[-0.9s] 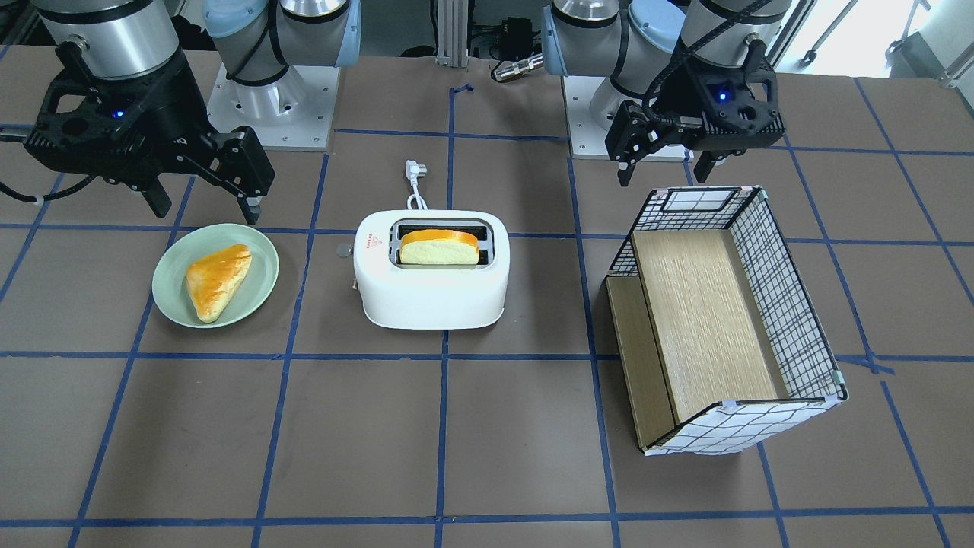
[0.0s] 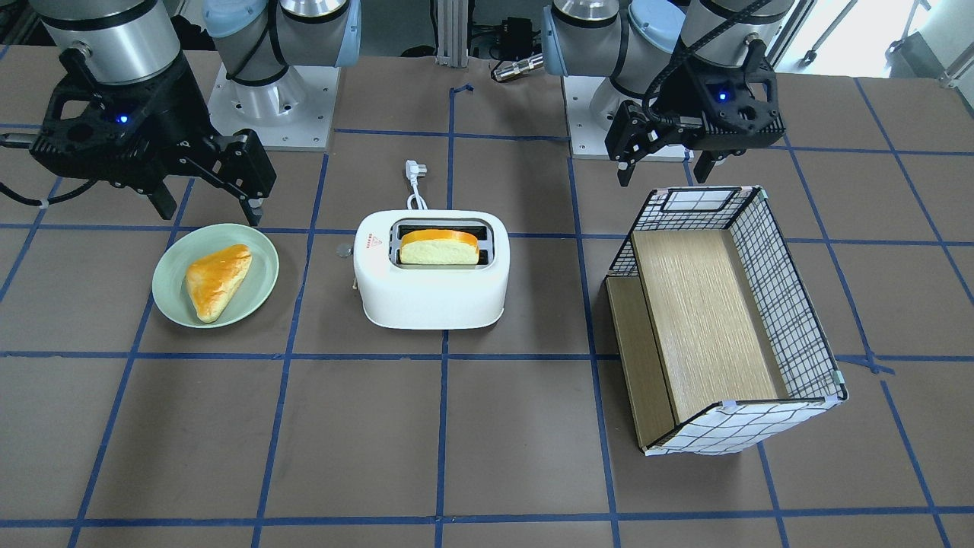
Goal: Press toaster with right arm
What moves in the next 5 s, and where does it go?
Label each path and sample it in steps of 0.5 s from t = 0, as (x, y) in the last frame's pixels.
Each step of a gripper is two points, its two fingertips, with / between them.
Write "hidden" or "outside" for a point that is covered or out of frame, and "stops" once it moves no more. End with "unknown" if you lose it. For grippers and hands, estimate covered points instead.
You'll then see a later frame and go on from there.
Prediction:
robot's right gripper: (255, 216)/(174, 209) (282, 204)/(265, 205) (307, 215)/(307, 215) (336, 231)/(335, 231) (341, 237)/(341, 237) (344, 246)/(343, 246) (344, 257)/(344, 257) (346, 260)/(346, 260) (332, 261)/(331, 261) (271, 238)/(271, 238) (222, 198)/(222, 198)

